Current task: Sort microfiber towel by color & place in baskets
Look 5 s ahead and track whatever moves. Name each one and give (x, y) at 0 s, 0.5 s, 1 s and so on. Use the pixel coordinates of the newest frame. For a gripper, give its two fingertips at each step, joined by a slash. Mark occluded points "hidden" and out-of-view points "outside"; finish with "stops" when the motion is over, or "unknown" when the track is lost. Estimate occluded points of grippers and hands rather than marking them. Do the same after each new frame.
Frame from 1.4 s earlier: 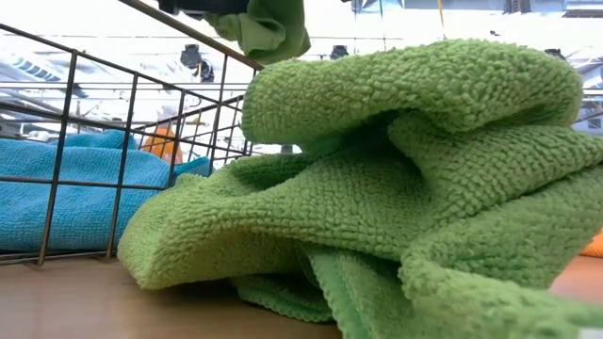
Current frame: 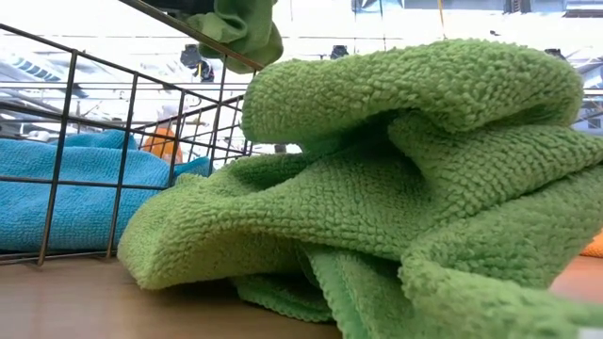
green microfiber towel: (238, 24) (237, 24) (236, 24) (235, 24) (237, 24) (291, 18) (351, 39) (404, 65) hidden hidden hidden
robot's left gripper: (235, 13)/(232, 12) (235, 14)/(232, 12) (237, 4)/(234, 2) (237, 3)/(234, 0) (238, 4)/outside (245, 7)/outside (248, 33)/(239, 22) (262, 50)/(256, 43) (268, 39)/(264, 28) stops
robot's right gripper: outside outside outside outside outside outside (359, 13)/(360, 13) (401, 53)/(402, 53) (414, 84)/(415, 83) (415, 137)/(416, 136) (416, 161)/(419, 161)

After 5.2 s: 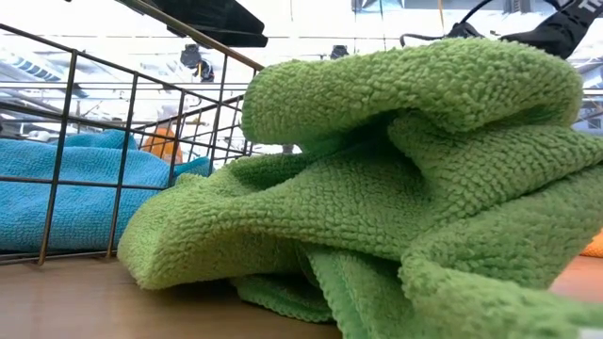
robot's left gripper: (267, 42)/(262, 31) (267, 41)/(262, 30) (267, 42)/(262, 30) (267, 42)/(261, 29) (269, 37)/(264, 24) (269, 35)/(263, 20) (269, 36)/(262, 21) (269, 36)/(263, 20) (269, 36)/(263, 19) (268, 40)/(263, 18) (270, 56)/(266, 37)
robot's right gripper: (416, 163)/(418, 163) (419, 183)/(422, 183) (410, 177)/(425, 178) (408, 147)/(427, 154) (422, 168)/(427, 169) (428, 190)/(429, 190) (406, 118)/(407, 118) (419, 79)/(419, 79) (440, 35)/(440, 36) (465, 9)/(449, 59) outside/(472, 68)

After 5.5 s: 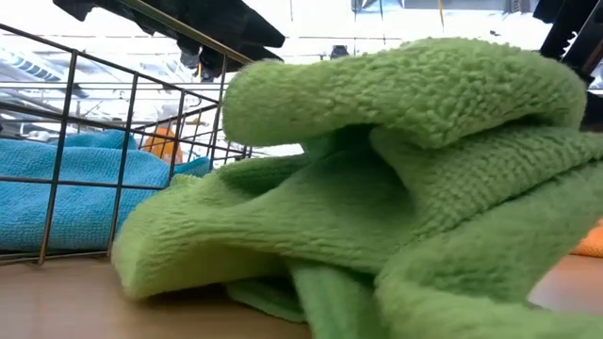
green microfiber towel with white tag: (377, 195) (306, 229) (309, 237) (332, 217) (373, 96) (355, 19) (331, 28) (329, 61) (338, 82) (341, 79) (344, 67)
robot's left gripper: (283, 63)/(282, 43) (281, 58)/(278, 34) (281, 51)/(277, 25) (281, 49)/(278, 20) (285, 2)/outside outside outside (296, 9)/outside (306, 28)/outside (308, 23)/outside (307, 16)/outside
robot's right gripper: outside/(442, 140) (355, 181)/(381, 254) (376, 245)/(387, 261) (425, 202)/(425, 205) outside outside outside (357, 31)/(358, 31) (364, 62)/(365, 62) (365, 58)/(366, 58) (370, 40)/(371, 40)

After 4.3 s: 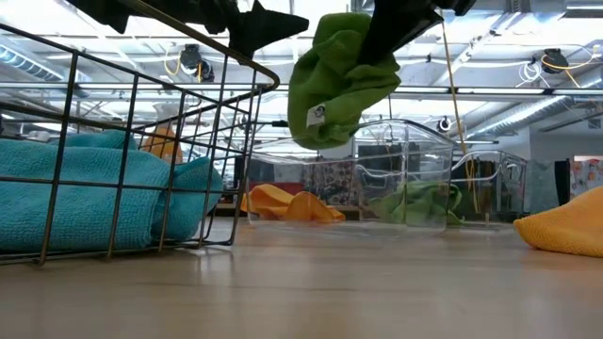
green microfiber towel with white tag: (340, 83) (343, 71) (346, 59) (340, 22) (334, 0) (338, 6) (346, 17) (352, 32) (354, 42) (353, 45) (349, 33)
robot's left gripper: (307, 25)/outside (308, 19)/outside (303, 3)/outside outside outside outside outside outside outside outside outside
robot's right gripper: (366, 63)/(367, 62) (366, 46)/(367, 46) (380, 27)/(381, 27) outside outside outside outside outside outside outside/(388, 0) outside

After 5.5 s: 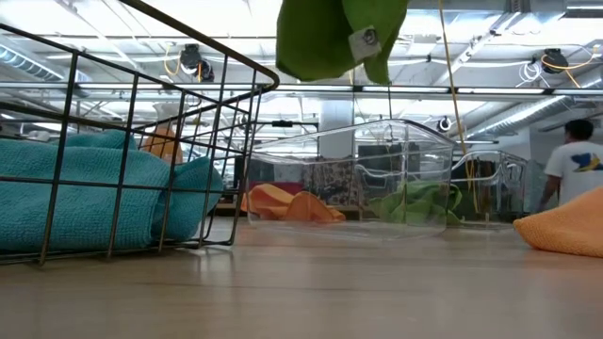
green microfiber towel with white tag: (345, 2) (345, 0) (341, 0) (335, 0) (336, 0) (342, 0) (369, 0) (407, 13) (449, 75) (461, 138) (465, 165)
robot's left gripper: outside outside outside outside outside outside outside outside (318, 22)/(325, 8) (321, 30)/(327, 15) (322, 29)/(327, 13)
robot's right gripper: outside outside outside outside outside outside outside outside (457, 65)/(458, 64) (464, 130)/(465, 129) (473, 151)/(475, 150)

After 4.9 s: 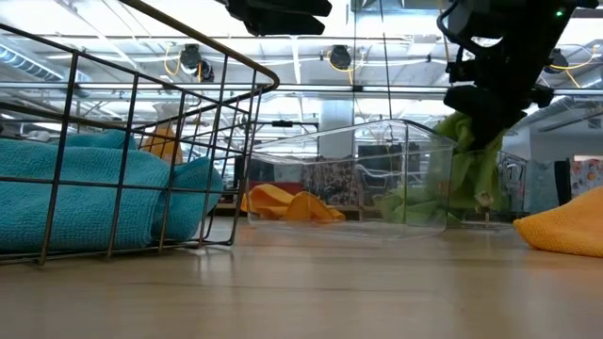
green microfiber towel with white tag: (465, 165) (465, 164) (468, 169) (467, 187) (467, 187) (466, 191) (465, 195) stops
robot's left gripper: (322, 29)/(327, 13) (324, 27)/(327, 8) (324, 27)/(327, 8) (323, 28)/(326, 10) (324, 27)/(326, 7) (324, 26)/(326, 7) (325, 25)/(327, 5) (324, 27)/(326, 7) (294, 52)/(309, 54) (300, 80)/(312, 84) (284, 141)/(298, 143)
robot's right gripper: (474, 151)/(475, 150) (470, 151)/(482, 149) (471, 133)/(487, 131) (470, 133)/(486, 133) (473, 143)/(474, 143) (462, 183)/(462, 183) (461, 193)/(461, 193) (459, 158)/(459, 158) (448, 120)/(448, 120) (454, 98)/(454, 98) (463, 112)/(463, 112)

